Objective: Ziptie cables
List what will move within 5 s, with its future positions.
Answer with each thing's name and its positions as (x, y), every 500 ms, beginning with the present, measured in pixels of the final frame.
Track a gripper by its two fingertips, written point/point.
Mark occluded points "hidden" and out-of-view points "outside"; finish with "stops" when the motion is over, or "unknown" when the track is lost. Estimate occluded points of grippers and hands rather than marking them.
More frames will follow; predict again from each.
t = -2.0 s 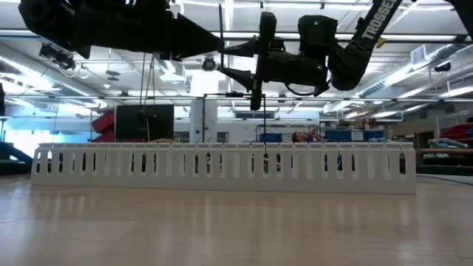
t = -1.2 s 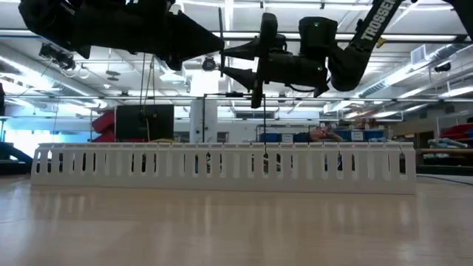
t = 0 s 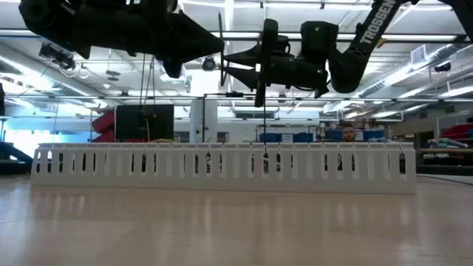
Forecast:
black zip tie: (222, 50) (222, 52) (222, 58) (221, 63) (218, 65) (217, 68) (214, 68) (212, 68) (213, 69) stops
left gripper: (224, 44)/(224, 47) (224, 44)/(224, 47) (224, 47)/(224, 50) (225, 43)/(225, 45) (224, 39)/(224, 41) (223, 41)/(223, 43) (214, 43)/(214, 45) (212, 44)/(212, 46) (213, 46)/(213, 49) stops
right gripper: (223, 58)/(222, 68) (224, 59)/(223, 67) (223, 61)/(223, 66) (217, 59)/(217, 62) (212, 58)/(212, 60) (211, 60)/(211, 63) stops

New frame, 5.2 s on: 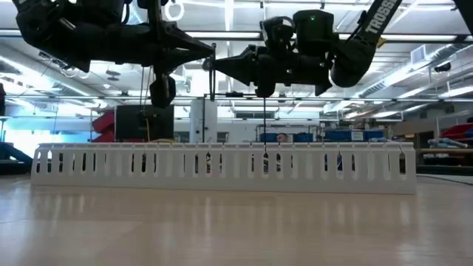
black zip tie: (212, 72) (213, 73) (214, 75) (212, 74) (211, 73) (210, 71) (209, 70) (206, 72) (205, 74) (203, 76) (201, 77)
left gripper: (214, 50)/(214, 52) (214, 50)/(214, 52) (215, 48)/(215, 50) (214, 46)/(214, 48) (213, 43)/(213, 45) (212, 41)/(212, 43) (210, 38)/(210, 41) (204, 42)/(204, 44) (202, 45)/(202, 47) stops
right gripper: (211, 63)/(211, 65) (211, 63)/(211, 65) (211, 66)/(211, 69) (207, 66)/(207, 69) (204, 64)/(204, 67) (203, 61)/(203, 64) (202, 64)/(202, 67) (200, 64)/(200, 67) (200, 66)/(200, 69) (201, 67)/(200, 74) (203, 67)/(201, 80)

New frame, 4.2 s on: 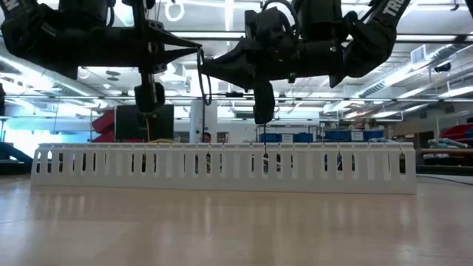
black zip tie: (205, 75) (202, 76) (200, 77) (199, 71) (189, 69) (192, 66) (211, 66) (217, 65) stops
left gripper: (202, 46)/(202, 48) (201, 46)/(201, 49) (201, 47)/(201, 49) (199, 42)/(199, 45) (189, 49)/(189, 52) (193, 58)/(193, 60) (213, 62)/(213, 65) (220, 59)/(220, 61) stops
right gripper: (200, 66)/(200, 69) (202, 67)/(200, 76) (204, 67)/(201, 83) (211, 68)/(205, 84) (231, 62)/(230, 68) (223, 33)/(223, 48) (216, 32)/(218, 48) (217, 30)/(218, 46) (217, 29)/(218, 40) (217, 27)/(218, 38) (217, 26)/(218, 35)

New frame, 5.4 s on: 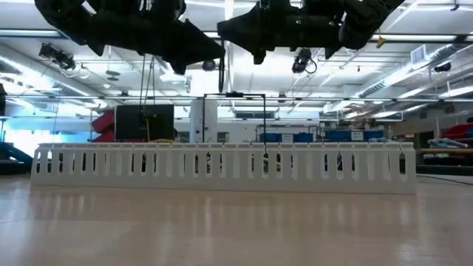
black zip tie: (222, 64) (222, 64) (221, 66) (222, 66) (223, 66) (226, 70) (227, 72) (227, 71) (225, 67) (223, 64) (222, 59)
left gripper: (225, 50)/(225, 53) (225, 55)/(225, 57) (225, 56)/(225, 58) (225, 56)/(225, 58) (225, 55)/(225, 57) (225, 54)/(224, 63) (224, 47)/(221, 55) (223, 39)/(220, 45) (224, 33)/(222, 40) (225, 28)/(223, 34) (224, 25)/(223, 31)
right gripper: (217, 25)/(218, 34) (217, 27)/(218, 36) (219, 33)/(220, 39) (218, 33)/(219, 39) (218, 33)/(219, 38) (220, 40)/(220, 43) (219, 41)/(220, 44) (219, 40)/(220, 43) (219, 34)/(220, 37) (219, 29)/(220, 32) (218, 22)/(219, 26)

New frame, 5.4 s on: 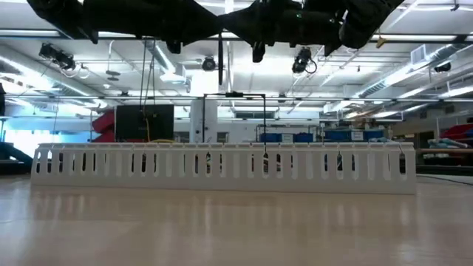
black zip tie: (220, 54) (220, 48) (225, 50) (224, 51) (224, 52) (224, 52) (208, 72) (170, 64) (160, 65) hidden hidden
left gripper: (223, 24)/(222, 30) (224, 24)/(223, 28) (228, 32)/(228, 35) (228, 32)/(228, 35) (228, 32)/(228, 35) (228, 32)/(228, 35) (216, 55)/(216, 58) (175, 43)/(174, 46) (162, 44)/(161, 48) (166, 51)/(166, 55) (167, 54)/(168, 61)
right gripper: (217, 17)/(217, 21) (217, 14)/(217, 17) (217, 8)/(217, 12) (217, 9)/(217, 14) (217, 10)/(217, 16) (220, 21)/(222, 35) (249, 54)/(251, 65) (263, 49)/(263, 60) (291, 56)/(291, 67) (314, 74)/(316, 85) (326, 94)/(331, 104)

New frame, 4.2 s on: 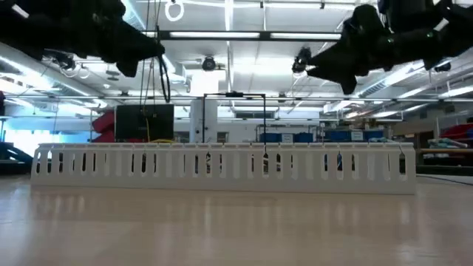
black zip tie: (442, 179) (442, 179) (442, 179) (442, 179) (442, 179) (442, 179) (442, 179) (442, 180) (431, 157) (388, 100) (280, 33)
left gripper: (165, 49)/(164, 52) (166, 52)/(167, 58) (167, 56)/(169, 63) (169, 56)/(172, 66) (170, 54)/(173, 64) (170, 52)/(173, 61) (170, 51)/(173, 61) (170, 51)/(173, 60) (171, 44)/(173, 55) (172, 30)/(171, 37) (179, 11)/(175, 12)
right gripper: (307, 62)/(307, 73) (319, 82)/(322, 93) (330, 102)/(337, 112) (347, 120)/(355, 132) (384, 137)/(395, 145) (421, 154)/(436, 159) (442, 168)/(460, 170) (445, 180)/(457, 181) (408, 148)/(413, 149) (342, 76)/(344, 79) (271, 6)/(272, 8)

